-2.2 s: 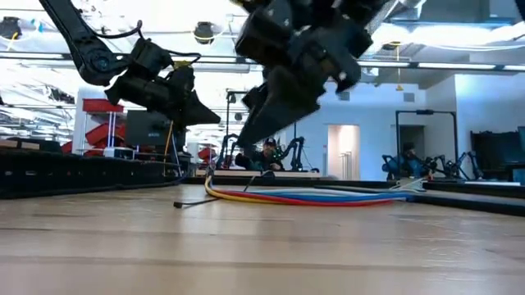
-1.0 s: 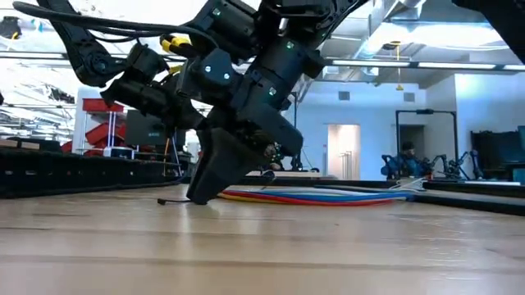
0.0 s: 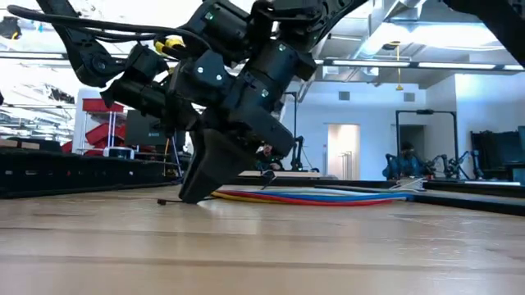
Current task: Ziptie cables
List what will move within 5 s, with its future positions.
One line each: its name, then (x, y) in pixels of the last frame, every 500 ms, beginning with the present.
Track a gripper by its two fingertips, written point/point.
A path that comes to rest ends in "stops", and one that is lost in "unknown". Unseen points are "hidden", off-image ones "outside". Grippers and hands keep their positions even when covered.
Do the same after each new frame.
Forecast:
black zip tie: (219, 197) (219, 197) (244, 202) (244, 202) (244, 202) (244, 202) (244, 202) (242, 202) (235, 203) stops
right gripper: (188, 202)/(180, 197) (185, 202)/(180, 199) (217, 183)/(212, 176) (209, 183)/(202, 176) (202, 184)/(192, 177) (196, 192)/(185, 186) (193, 212)/(183, 209) (180, 211)/(174, 208) (170, 203)/(165, 197) (183, 187)/(177, 180) (172, 203)/(165, 198)

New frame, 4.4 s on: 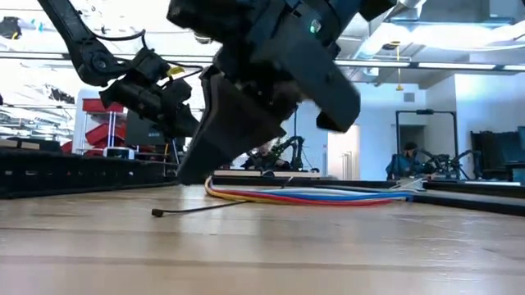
black zip tie: (235, 203) (235, 203) (235, 203) (233, 202) (229, 200) (228, 198) (229, 196) (230, 193) stops
left gripper: (208, 134)/(207, 133) (208, 135)/(207, 133) (208, 135)/(207, 134) (208, 138)/(206, 136) (208, 141)/(205, 138) (203, 138)/(203, 135) (190, 127)/(196, 123) (162, 113)/(184, 115) (189, 176)/(199, 157) (204, 168)/(223, 158) (200, 179)/(221, 166)
right gripper: (185, 184)/(180, 177) (174, 200)/(167, 194) (163, 216)/(155, 211) (161, 191)/(154, 187) (161, 156)/(157, 151) (162, 135)/(158, 130) (162, 135)/(158, 130) (162, 134)/(158, 129) (163, 135)/(159, 130) (166, 134)/(162, 129) (167, 138)/(163, 134)

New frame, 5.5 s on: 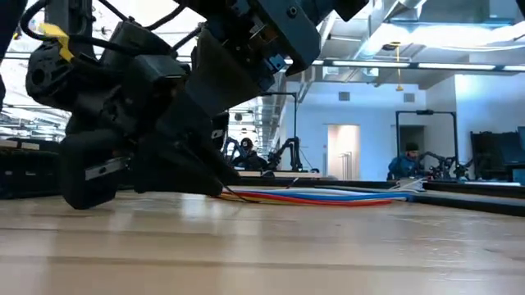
black zip tie: (231, 193) (223, 199) (213, 202) (205, 204) (201, 205) (201, 205) (206, 203) (215, 199) (222, 197) (224, 196) (230, 195)
left gripper: (219, 193)/(238, 179) (229, 191)/(234, 184) (219, 192)/(224, 186) (211, 197)/(215, 191) (208, 202)/(212, 196) (208, 202)/(212, 196) (215, 199)/(219, 193) (227, 192)/(231, 187) (234, 189)/(238, 184) (236, 187)/(240, 182) (241, 182)/(245, 177)
right gripper: (162, 135)/(158, 130) (160, 130)/(156, 125) (160, 125)/(156, 119) (167, 116)/(163, 111) (212, 116)/(205, 110) (285, 108)/(277, 107) (313, 161)/(309, 157) (313, 183)/(296, 177) (299, 187)/(284, 177) (295, 187)/(290, 182) (299, 188)/(288, 181)

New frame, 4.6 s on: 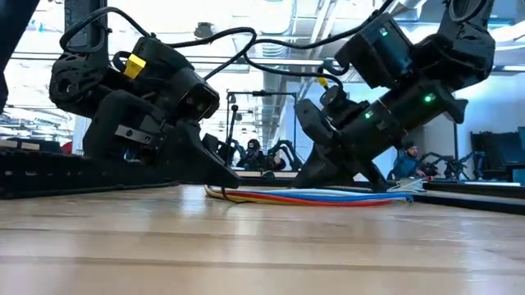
black zip tie: (225, 196) (231, 194) (237, 193) stops
left gripper: (236, 186)/(240, 181) (242, 181)/(246, 176) (248, 176)/(252, 171) (252, 175)/(255, 170) (253, 176)/(257, 172) (253, 179)/(256, 175) (253, 179)/(256, 175) (253, 179)/(256, 175) (253, 180)/(256, 176) stops
right gripper: (295, 187)/(292, 184) (301, 188)/(287, 180) (306, 189)/(282, 177) (287, 189)/(267, 173) (269, 189)/(253, 173) (272, 190)/(253, 179) (277, 189)/(256, 181) (282, 189)/(261, 183) (298, 189)/(277, 188) (284, 190)/(269, 188) (271, 190)/(261, 188)

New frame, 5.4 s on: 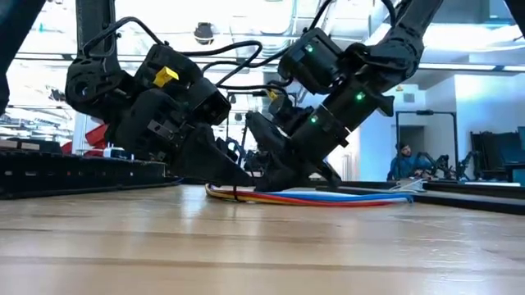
black zip tie: (235, 191) (250, 180) (244, 188) (247, 189) (243, 191) stops
bundle of multicolored cables: (310, 197) (311, 186) (313, 193) stops
left gripper: (251, 185)/(254, 181) (262, 161)/(265, 157) (258, 169)/(260, 165) (258, 169)/(261, 165) (255, 177)/(258, 173) (254, 180)/(258, 176) (254, 180)/(258, 176) (254, 180)/(258, 176) (254, 177)/(257, 173) (254, 172)/(257, 168) (254, 167)/(257, 163)
right gripper: (261, 191)/(255, 188) (277, 196)/(262, 161) (287, 179)/(274, 168) (285, 190)/(281, 187) (288, 191)/(271, 189) (283, 191)/(264, 187) (277, 191)/(262, 185) (275, 191)/(266, 187) (275, 187)/(269, 184) (279, 178)/(271, 174) (283, 167)/(276, 162)

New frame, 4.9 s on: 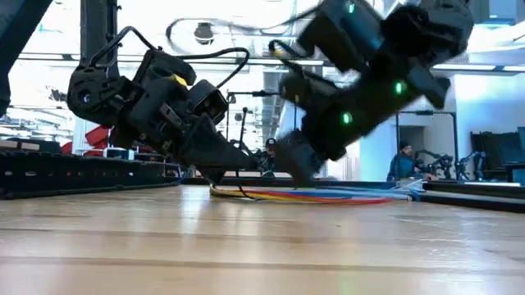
left gripper: (254, 167)/(257, 163) (253, 171)/(256, 167) (253, 175)/(256, 171) (254, 178)/(258, 174) (254, 181)/(257, 177) (255, 172)/(258, 167) (257, 161)/(261, 156) (257, 167)/(260, 162) (256, 172)/(259, 167) stops
right gripper: (281, 171)/(273, 166) (293, 175)/(278, 173) (301, 188)/(276, 187) (289, 188)/(268, 185) (271, 188)/(259, 184) (267, 183)/(262, 179) (278, 177)/(271, 173) (295, 178)/(284, 174) (304, 181)/(287, 177) (296, 187)/(282, 183) (284, 177)/(280, 173)

